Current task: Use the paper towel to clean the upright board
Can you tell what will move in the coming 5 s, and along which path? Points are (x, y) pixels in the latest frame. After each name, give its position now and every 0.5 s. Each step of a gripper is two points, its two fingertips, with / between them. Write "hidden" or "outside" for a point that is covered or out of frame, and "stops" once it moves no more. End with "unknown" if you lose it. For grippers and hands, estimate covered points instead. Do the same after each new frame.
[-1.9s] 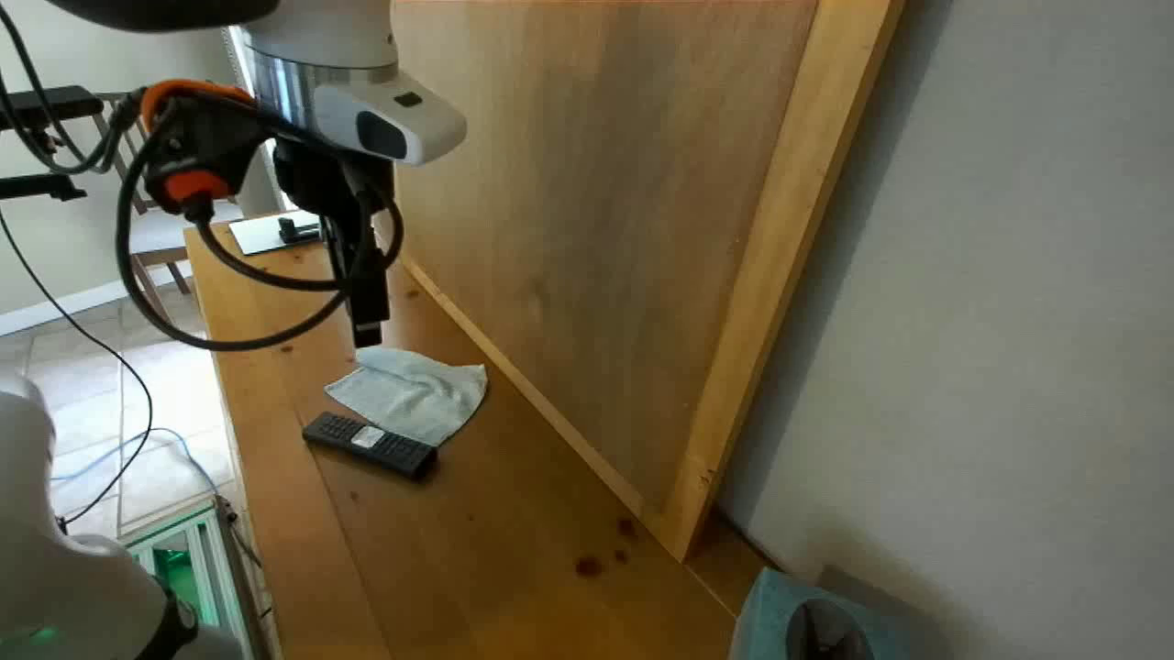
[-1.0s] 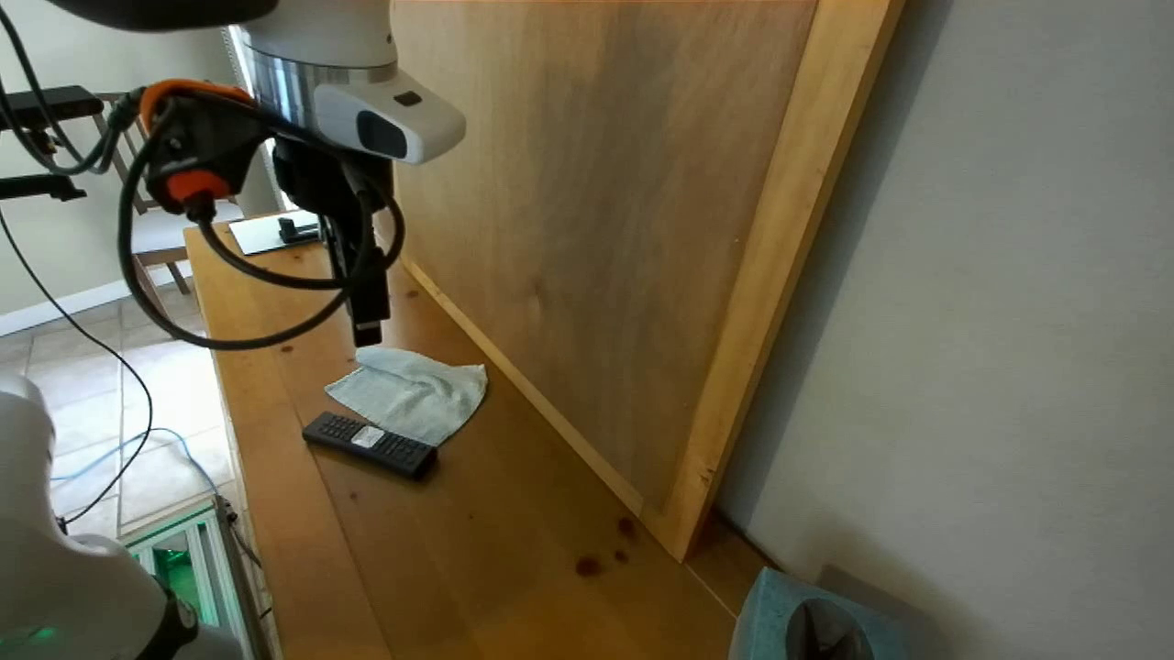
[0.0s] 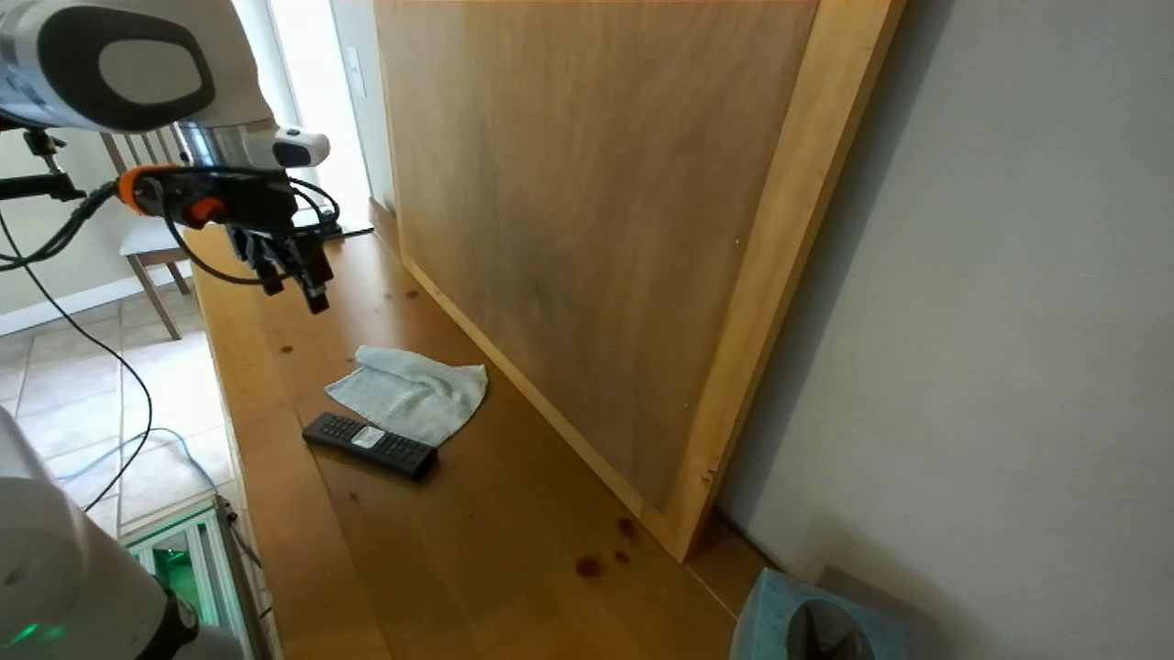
gripper: (320, 309)/(279, 293) (321, 309)/(280, 292) (339, 309)/(298, 294) (347, 352)/(309, 335) (360, 390)/(334, 371) (370, 394)/(350, 373) (377, 388)/(357, 365) (397, 381)/(378, 356) (403, 394)/(386, 369) (405, 391)/(393, 374) (403, 381)/(400, 378)

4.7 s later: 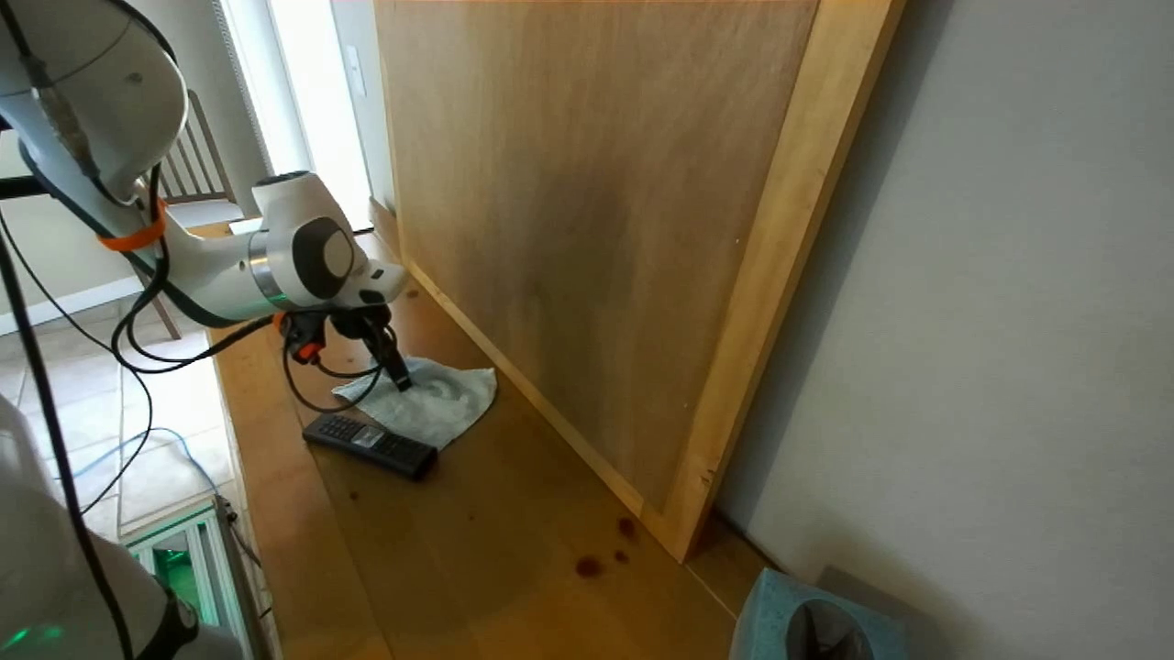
light blue cloth: (420, 400) (433, 366) (445, 332) (457, 300) (458, 288) (462, 265) (464, 234) (464, 228) (461, 244) (469, 268) (484, 294)
gripper: (404, 387)/(397, 377) (404, 379)/(403, 376) (432, 326)/(431, 323) (454, 265)/(453, 263) (456, 260)/(455, 258) (463, 234)/(462, 231) (466, 197)/(464, 194) (463, 194)/(462, 191) (458, 209)/(457, 206) (469, 253)/(469, 250) (493, 266)/(492, 263)

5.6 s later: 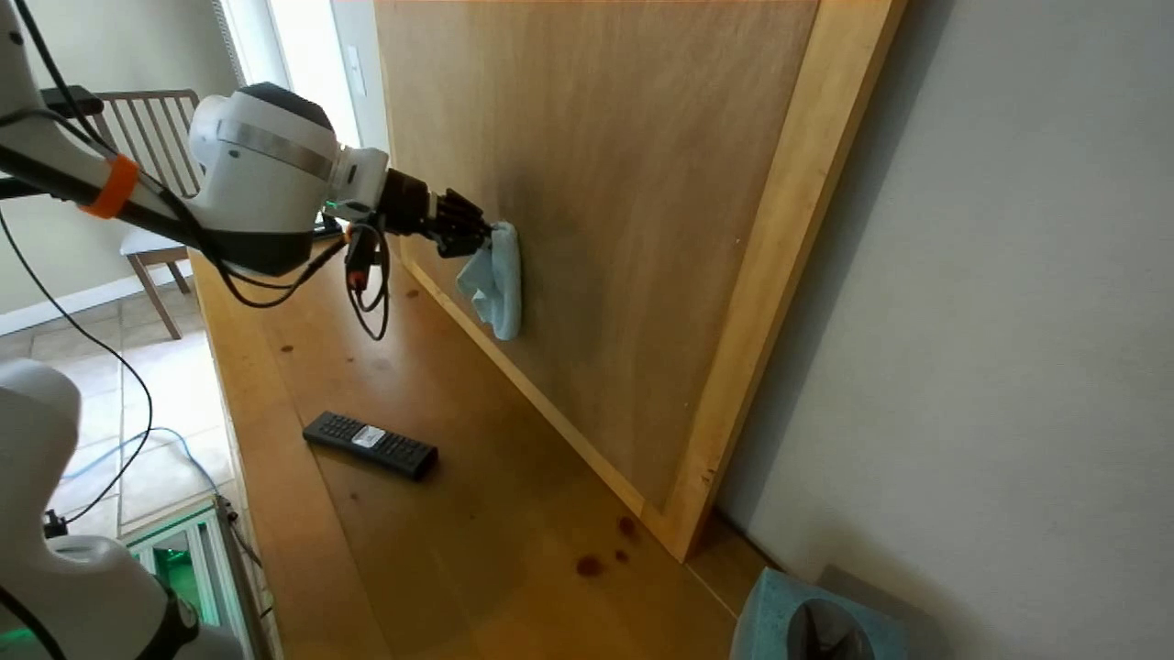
light blue cloth: (493, 279) (474, 245) (455, 211) (448, 222) (449, 261) (465, 280) (481, 280) (481, 250) (475, 221) (460, 216) (440, 242)
gripper: (503, 245)/(502, 242) (497, 195)/(496, 192) (460, 160)/(459, 156) (437, 187)/(436, 183) (444, 228)/(443, 225) (471, 258)/(470, 255) (491, 249)/(490, 246) (491, 213)/(490, 210) (481, 177)/(480, 174) (463, 173)/(461, 169) (463, 211)/(461, 208)

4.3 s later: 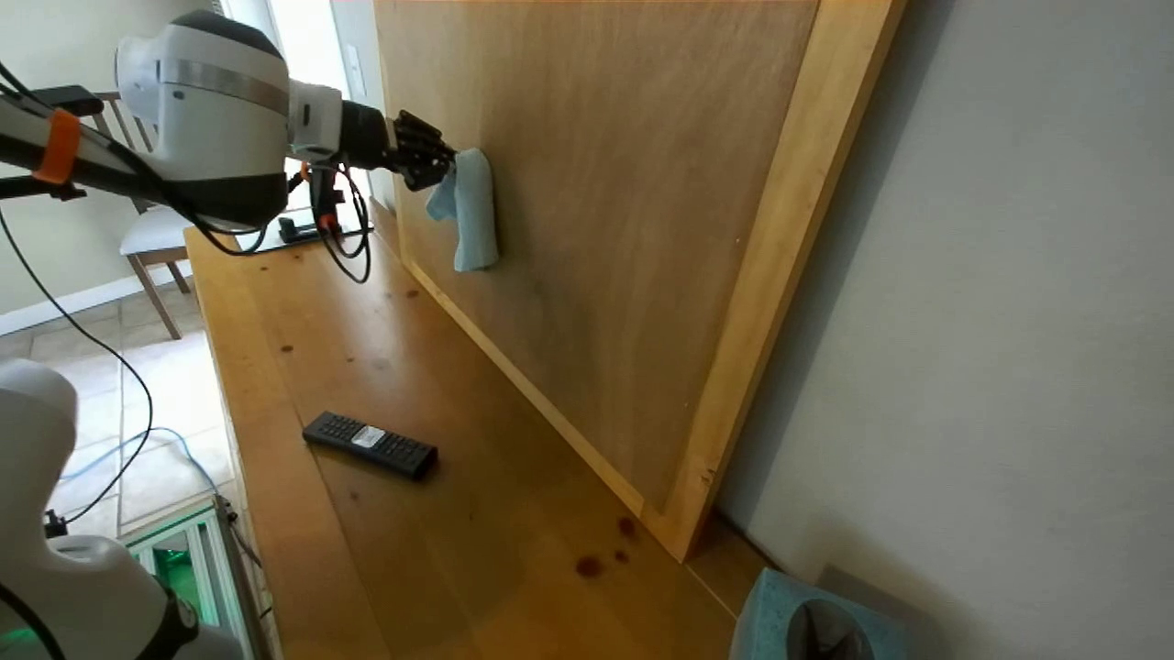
light blue cloth: (466, 207) (447, 233) (428, 259) (398, 262) (360, 244) (328, 250) (322, 260) (295, 300) (295, 321) (299, 325) (302, 328)
gripper: (467, 169)/(466, 165) (462, 192)/(460, 189) (444, 233)/(443, 230) (397, 227)/(395, 224) (350, 203)/(348, 200) (323, 212)/(321, 209) (314, 222)/(312, 218) (281, 267)/(279, 265) (289, 290)/(287, 287) (292, 300)/(282, 291) (306, 294)/(283, 274)

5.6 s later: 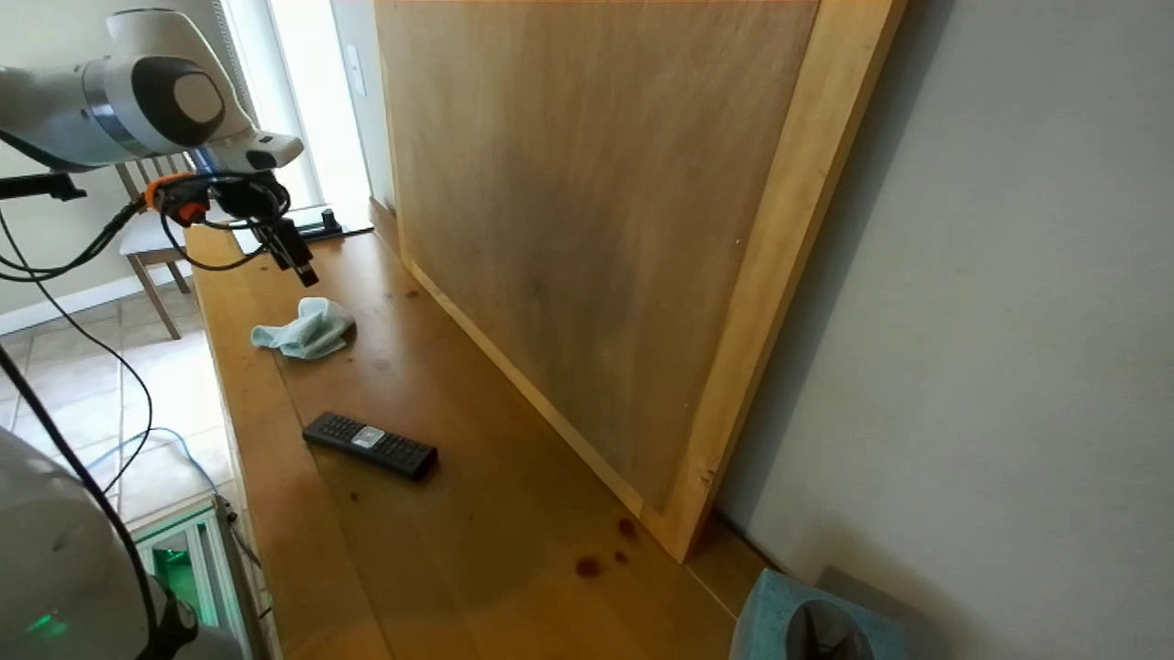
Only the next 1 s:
gripper: (312, 283)/(290, 267) (316, 239)/(286, 223) (315, 234)/(284, 217)

